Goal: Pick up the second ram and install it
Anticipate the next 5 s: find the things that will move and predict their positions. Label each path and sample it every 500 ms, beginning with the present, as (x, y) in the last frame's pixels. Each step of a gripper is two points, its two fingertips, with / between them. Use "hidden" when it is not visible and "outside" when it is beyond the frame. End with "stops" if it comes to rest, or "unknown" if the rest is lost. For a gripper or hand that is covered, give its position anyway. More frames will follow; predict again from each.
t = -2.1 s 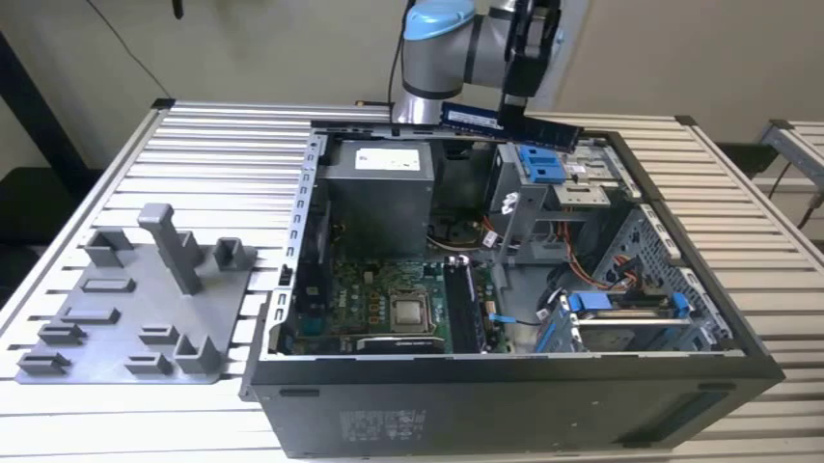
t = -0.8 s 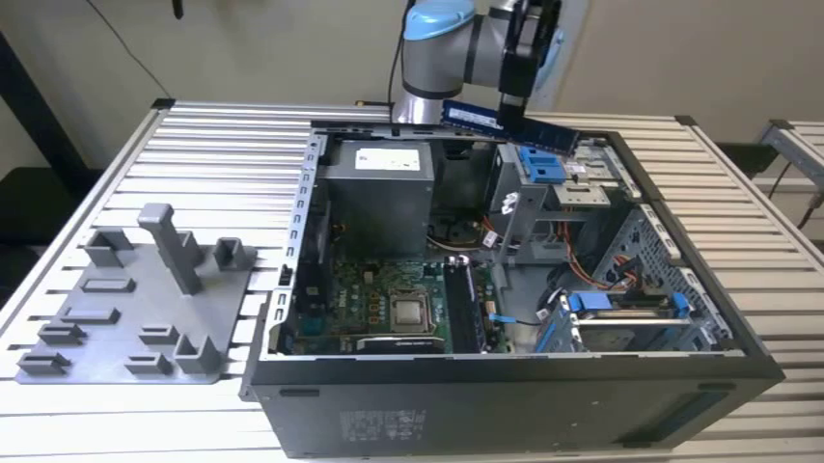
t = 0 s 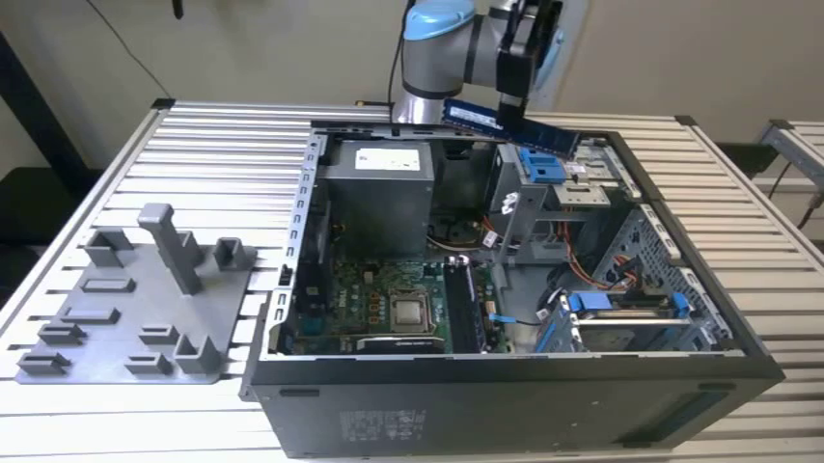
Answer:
blue RAM stick: (510, 129) (511, 130) (511, 132) (513, 136) (515, 140) (518, 145) (519, 149) stops
gripper: (508, 120)/(507, 122) (508, 121)/(507, 123) (509, 124)/(508, 126) (511, 128)/(510, 130) (512, 132)/(511, 134) (514, 137)/(513, 139) (516, 142)/(515, 144) stops

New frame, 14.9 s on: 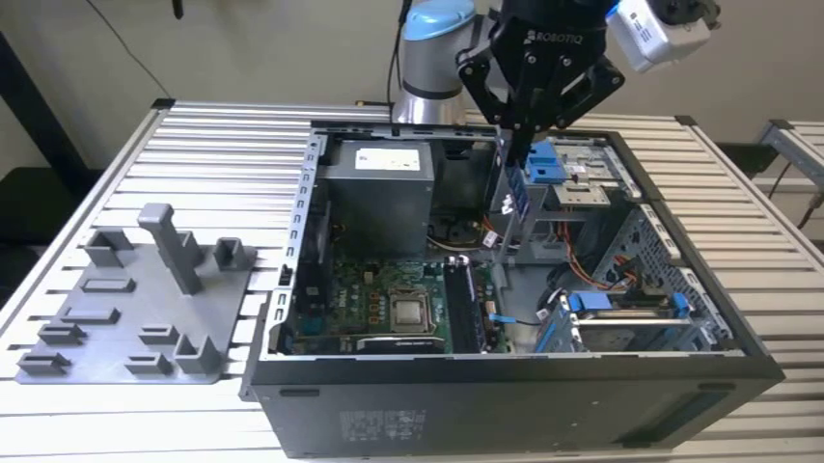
blue RAM stick: (512, 174) (512, 176) (512, 179) (511, 182) (511, 185) (510, 188) (509, 191) (509, 194) (508, 197) stops
gripper: (514, 161)/(510, 160) (514, 163)/(510, 163) (513, 166)/(509, 166) (512, 169)/(508, 169) (512, 172)/(508, 172) (511, 174)/(507, 174) (510, 177)/(506, 177) (510, 180)/(506, 180) (509, 183)/(505, 183) stops

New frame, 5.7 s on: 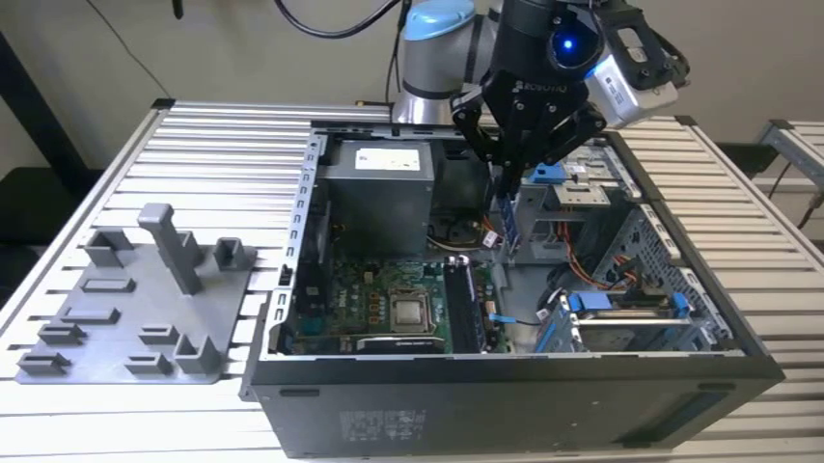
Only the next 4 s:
blue RAM stick: (506, 205) (506, 206) (506, 207) (505, 208) (504, 212) (502, 215) (501, 218) stops
gripper: (506, 192)/(502, 192) (506, 192)/(502, 192) (506, 193)/(502, 193) (505, 196)/(501, 196) (504, 199)/(500, 199) (503, 202)/(500, 202) (503, 205)/(499, 205) stops

